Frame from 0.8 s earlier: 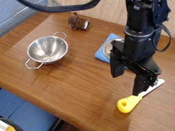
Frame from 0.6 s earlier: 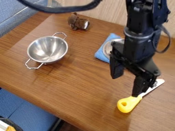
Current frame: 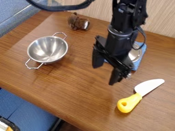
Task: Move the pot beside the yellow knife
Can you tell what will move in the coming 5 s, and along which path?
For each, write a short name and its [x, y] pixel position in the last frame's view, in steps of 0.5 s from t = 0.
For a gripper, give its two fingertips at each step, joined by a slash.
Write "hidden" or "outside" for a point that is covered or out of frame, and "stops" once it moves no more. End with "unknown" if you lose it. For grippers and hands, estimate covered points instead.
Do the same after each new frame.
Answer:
steel pot with two handles: [47, 51] [47, 51] [47, 51] [47, 51] [49, 48] [53, 48] [67, 54] [84, 62] [95, 71] [101, 76] [103, 77]
yellow-handled toy knife: [140, 95] [140, 95] [140, 95] [140, 95] [140, 95] [140, 95] [140, 95] [140, 95] [140, 95] [138, 95] [136, 94]
black robot gripper: [97, 67]/[112, 84] [77, 52]/[92, 68] [63, 50]/[79, 64] [58, 53]/[70, 65] [58, 54]/[65, 60] [61, 54]/[65, 58] [75, 61]/[78, 66] [91, 69]/[94, 76] [101, 81]/[105, 88] [105, 85]/[112, 99] [104, 81]/[116, 104]

